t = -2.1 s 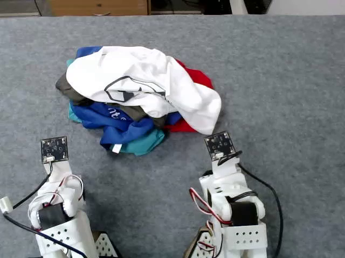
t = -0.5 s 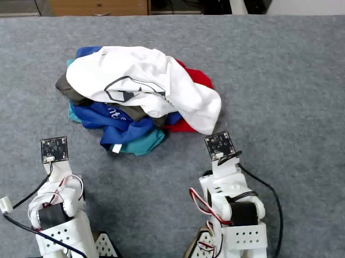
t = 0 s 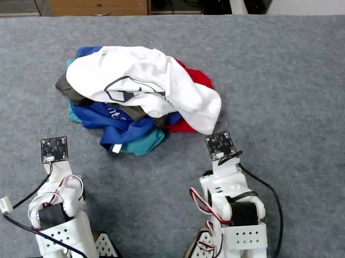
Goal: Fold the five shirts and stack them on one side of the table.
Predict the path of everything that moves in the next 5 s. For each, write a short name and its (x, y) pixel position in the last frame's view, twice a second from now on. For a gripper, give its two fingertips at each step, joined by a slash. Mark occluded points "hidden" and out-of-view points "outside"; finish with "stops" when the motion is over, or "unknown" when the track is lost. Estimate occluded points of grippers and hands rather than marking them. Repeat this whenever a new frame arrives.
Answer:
left gripper: (63, 180)/(67, 180) (63, 180)/(67, 180) (63, 180)/(67, 180) (63, 180)/(67, 180) (63, 180)/(67, 180) (63, 180)/(67, 180) (54, 173)/(59, 172) (34, 155)/(41, 152) (23, 148)/(30, 144) (18, 148)/(24, 145) (23, 153)/(28, 150)
right gripper: (217, 173)/(221, 172) (217, 173)/(221, 172) (217, 173)/(221, 172) (217, 173)/(221, 172) (217, 173)/(221, 172) (217, 173)/(221, 172) (217, 173)/(221, 172) (217, 173)/(221, 172) (199, 180)/(203, 178) (168, 192)/(172, 187) (159, 187)/(167, 179)

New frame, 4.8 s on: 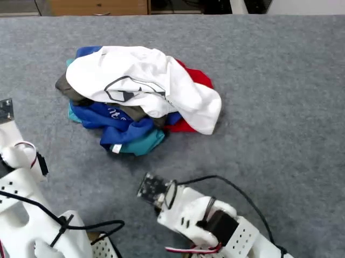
white printed shirt: (147, 84) (147, 84) (147, 84) (146, 84) (145, 82) (153, 82) (201, 101) (250, 119) (288, 134) stops
dark olive shirt: (119, 89) (119, 89) (119, 89) (119, 89) (119, 89) (119, 89) (119, 89) (119, 89) (111, 89) (75, 88) (39, 87)
royal blue shirt: (123, 101) (123, 101) (123, 101) (123, 101) (123, 101) (123, 101) (123, 101) (123, 101) (121, 100) (112, 96) (104, 92)
left gripper: (18, 150)/(24, 147) (26, 156)/(31, 154) (23, 156)/(28, 154) (24, 158)/(29, 156) (25, 159)/(30, 157) (31, 154)/(37, 152) (61, 130)/(72, 130) (92, 105)/(108, 107) (108, 86)/(127, 88) (69, 84)/(81, 86) (30, 82)/(35, 83)
right gripper: (155, 203)/(158, 198) (168, 159)/(179, 149) (175, 104)/(186, 96) (127, 80)/(147, 69) (125, 75)/(131, 71) (142, 63)/(146, 60) (180, 76)/(184, 74) (218, 89)/(222, 88) (248, 100)/(252, 99) (247, 103)/(251, 102) (245, 105)/(250, 105)

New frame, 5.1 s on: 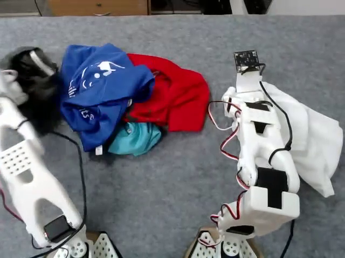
white printed shirt: (288, 134) (288, 134) (288, 134) (288, 134) (288, 134) (288, 134) (288, 134) (273, 129) (235, 117) (197, 105) (123, 92)
dark olive shirt: (31, 87) (36, 85) (40, 84) (29, 89) (22, 101) hidden hidden hidden hidden hidden hidden
royal blue shirt: (102, 91) (103, 91) (105, 90) (61, 102) (50, 102) (46, 101) (43, 100) stops
red shirt: (159, 92) (159, 92) (159, 92) (137, 88) (132, 87) (110, 82) (81, 76) (41, 57) (38, 69) (35, 81) (34, 82)
teal shirt: (116, 117) (116, 117) (116, 117) (113, 118) (112, 118) (90, 115) (62, 112) (30, 101) (31, 108) (31, 116) (30, 118)
left gripper: (23, 82)/(26, 83) (63, 81)/(68, 82) (104, 81)/(110, 82) (34, 85)/(39, 85) (50, 57)/(68, 51) (49, 48)/(65, 43) (38, 46)/(45, 44) (2, 40)/(8, 36) (1, 56)/(12, 47) (0, 73)/(16, 58) outside
right gripper: (245, 106)/(250, 105) (245, 106)/(250, 105) (245, 106)/(250, 105) (245, 106)/(250, 105) (245, 106)/(250, 105) (245, 106)/(250, 105) (245, 106)/(250, 105) (228, 99)/(233, 98) (186, 82)/(190, 80) (143, 66)/(147, 62) (178, 42)/(182, 39)

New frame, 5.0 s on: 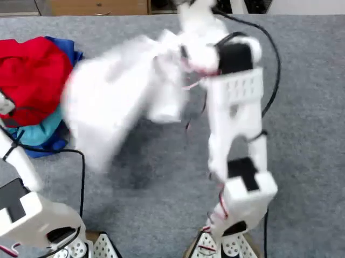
white printed shirt: (123, 92) (172, 118) (188, 122) (195, 121) (197, 121) (197, 121) (197, 121) (197, 121) (197, 121) (197, 117) (171, 113)
left gripper: outside (32, 102)/(41, 101) (24, 109)/(32, 107) (14, 117)/(22, 114) (8, 119)/(16, 116) (14, 132)/(20, 129) (23, 145)/(29, 142) (25, 148)/(31, 145) stops
right gripper: (178, 42)/(182, 39) (261, 108)/(265, 108) (285, 113)/(288, 113) (294, 102)/(297, 102) (276, 98)/(287, 94) (193, 145)/(206, 135) (173, 172)/(183, 161) (172, 172)/(178, 166) (173, 158)/(177, 154) (166, 108)/(170, 105) (141, 60)/(147, 55)

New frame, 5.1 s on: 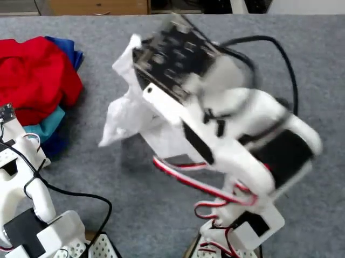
white printed shirt: (164, 113) (178, 125) (186, 132) (186, 132) (186, 132) (186, 132) (186, 132) (186, 132) (183, 125) (174, 81) (190, 111)
left gripper: (25, 148)/(32, 145) (53, 146)/(62, 144) (79, 143)/(90, 143) (101, 139)/(113, 141) (124, 135)/(137, 138) (129, 136)/(140, 138) (131, 137)/(138, 139) (132, 138)/(137, 140) (114, 105)/(118, 106) (51, 62)/(58, 60) (10, 104)/(16, 103)
right gripper: (135, 51)/(141, 45) (192, 72)/(197, 69) (225, 87)/(230, 86) (223, 94)/(227, 92) (220, 100)/(225, 98) (220, 101)/(224, 99) (220, 101)/(224, 99) (220, 101)/(224, 99) (229, 93)/(234, 92) (291, 19)/(298, 18) (336, 38)/(340, 36)

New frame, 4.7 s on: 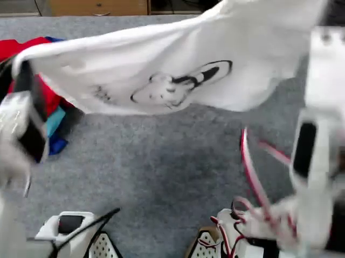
white printed shirt: (181, 64) (197, 142) (187, 132) (178, 121) (173, 117) (174, 123) (174, 127) stops
left gripper: (16, 58)/(25, 60) (5, 134)/(11, 132) (33, 116)/(38, 115) (61, 98)/(66, 97) (81, 101)/(85, 101) (89, 134)/(94, 135) (94, 157)/(98, 159) (94, 166)/(100, 168) (87, 162)/(105, 164) (69, 136)/(93, 137) (69, 119)/(88, 119)
right gripper: (327, 3)/(334, 1) (343, 62)/(344, 59) (296, 56)/(299, 53) (250, 49)/(254, 48) (222, 66)/(226, 64) (222, 117)/(226, 114) (225, 150)/(229, 148) (227, 165)/(232, 161) (230, 163)/(242, 154) (233, 143)/(251, 128) (223, 115)/(240, 102)

